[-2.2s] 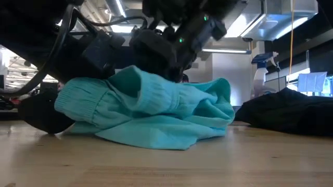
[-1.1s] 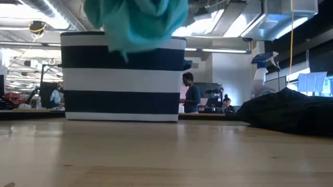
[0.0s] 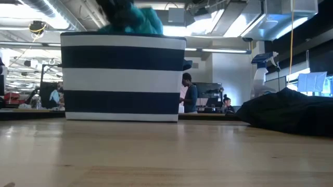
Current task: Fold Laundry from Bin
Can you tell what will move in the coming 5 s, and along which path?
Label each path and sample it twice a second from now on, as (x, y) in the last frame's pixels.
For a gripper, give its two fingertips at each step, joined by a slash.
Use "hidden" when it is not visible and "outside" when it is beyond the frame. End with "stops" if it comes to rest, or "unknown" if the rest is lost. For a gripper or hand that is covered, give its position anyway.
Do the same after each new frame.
navy and white striped bin: (123, 76) (122, 76) (120, 75) (118, 74) (116, 73) stops
black garment: (297, 111) (297, 111) (297, 111) (297, 111) (297, 111) (297, 111) (297, 111) (293, 112) (279, 113) (247, 113) (247, 113)
dark green cloth: (327, 123) (327, 123) (327, 123) (327, 123) (327, 123) (327, 123) (327, 123) (325, 124) (317, 128) (294, 133) (294, 133)
robot's left gripper: (126, 28)/(127, 28) (132, 59)/(132, 60) (129, 77)/(130, 81) (127, 55)/(127, 63) (127, 38)/(127, 42) (138, 16)/(136, 12) (148, 8)/(142, 1) (145, 7)/outside (145, 10)/(138, 5) (146, 11)/(139, 7) (149, 19)/(138, 13)
robot's right gripper: outside (193, 6)/(197, 5) (193, 11)/(197, 10) (193, 13)/(196, 12) (193, 14)/(197, 13) (212, 8)/(215, 9) (258, 30)/(265, 32) (306, 91)/(313, 91) (289, 108)/(295, 117) (224, 28)/(223, 56) (269, 74)/(268, 77)

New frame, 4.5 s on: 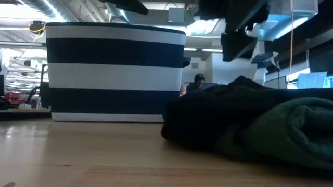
black garment: (247, 113) (247, 113) (247, 113) (180, 98) (165, 95) (162, 95) (160, 96) (158, 97) (156, 98) (154, 95) (151, 91)
dark green cloth: (294, 133) (294, 133) (294, 133) (183, 125) (159, 123) (157, 121) stops
robot's left gripper: (146, 11)/(139, 7) (149, 19)/(138, 13) (143, 23)/(131, 21) (138, 19)/(124, 14) (117, 22)/(96, 20) (110, 55)/(90, 64) (115, 52)/(99, 62) stops
robot's right gripper: (224, 28)/(223, 56) (269, 74)/(268, 77) outside (279, 73)/(270, 111) outside/(227, 45) (195, 50)/(185, 48) (162, 85)/(152, 68) (122, 109)/(114, 78) (104, 104)/(103, 76) (108, 109)/(104, 87) (104, 93)/(104, 88)

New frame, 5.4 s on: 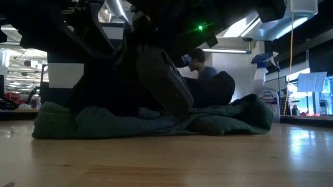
black garment: (148, 87) (148, 84) (148, 79) (148, 75) (147, 73) (147, 73) (149, 74) (153, 75) (156, 75) (155, 72) (154, 68)
robot's left gripper: (113, 54)/(97, 63) (109, 28)/(92, 33) (84, 43)/(60, 45) (101, 48)/(86, 53) (101, 63)/(85, 68) (110, 83)/(101, 90) (117, 78)/(116, 78) (124, 69)/(123, 69) (135, 57)/(135, 57) (136, 41)/(136, 41) (137, 39)/(137, 39)
robot's right gripper: (98, 76)/(99, 74) (106, 83)/(107, 81) (110, 54)/(110, 53) (111, 46)/(111, 45) (113, 46)/(114, 45) (114, 46)/(114, 46) (118, 45)/(119, 43) (167, 63)/(169, 54) (176, 66)/(179, 55) (184, 69)/(188, 58) (174, 83)/(183, 70)

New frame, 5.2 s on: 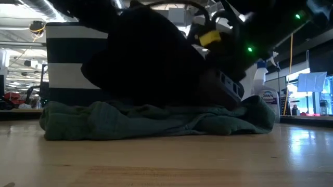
black garment: (153, 66) (144, 65) (131, 64) (125, 65) (115, 62) (119, 54) (131, 48) (140, 35) (140, 16) (139, 3) (137, 0)
dark green cloth: (157, 119) (148, 120) (134, 121) (126, 121) (114, 122) (109, 122) stops
robot's left gripper: (137, 35)/(137, 35) (123, 47)/(123, 47) (106, 47)/(105, 47) (103, 51)/(102, 51) (78, 50)/(77, 50) (92, 12)/(91, 11) (107, 11)/(107, 11) outside outside outside outside
robot's right gripper: (184, 96)/(190, 80) (220, 83)/(224, 69) (223, 68)/(230, 76) (213, 61)/(213, 80) (215, 94)/(209, 84) (196, 100)/(191, 86) (192, 100)/(188, 87) (194, 39)/(196, 33) (193, 30)/(197, 34) (165, 37)/(172, 37) (133, 25)/(150, 16)

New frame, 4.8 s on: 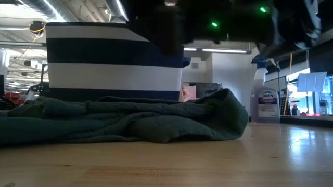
black garment: (138, 0) (135, 0) (136, 0) (134, 0) (128, 0) (120, 0) (118, 0) (115, 0) (116, 2) (120, 6) (123, 10)
robot's right gripper: (129, 24)/(144, 19) (148, 25)/(165, 19) (135, 7)/(154, 4) (136, 12)/(155, 2) outside (104, 1)/outside outside outside outside outside outside

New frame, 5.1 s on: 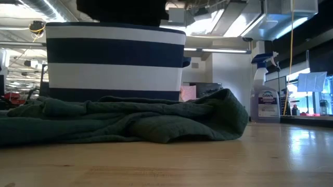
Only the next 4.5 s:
navy and white striped bin: (116, 73) (116, 73) (116, 73) (118, 72) (121, 72) stops
black garment: (124, 10) (125, 25) (127, 39) (130, 47) hidden hidden hidden hidden hidden hidden
robot's left gripper: outside (107, 7)/(107, 7) (105, 37)/(105, 37) (110, 50)/(110, 50) (111, 49)/(111, 50) (111, 58)/(111, 58) (100, 62)/(99, 64) (94, 45)/(90, 46) (103, 1)/outside (62, 12)/outside
robot's right gripper: outside (158, 9)/(158, 10) (157, 39)/(157, 39) (160, 46)/(160, 46) (162, 47)/(163, 46) (170, 28)/(172, 26) (168, 26)/(170, 25) (167, 26)/(169, 25) outside (202, 11)/(197, 19)

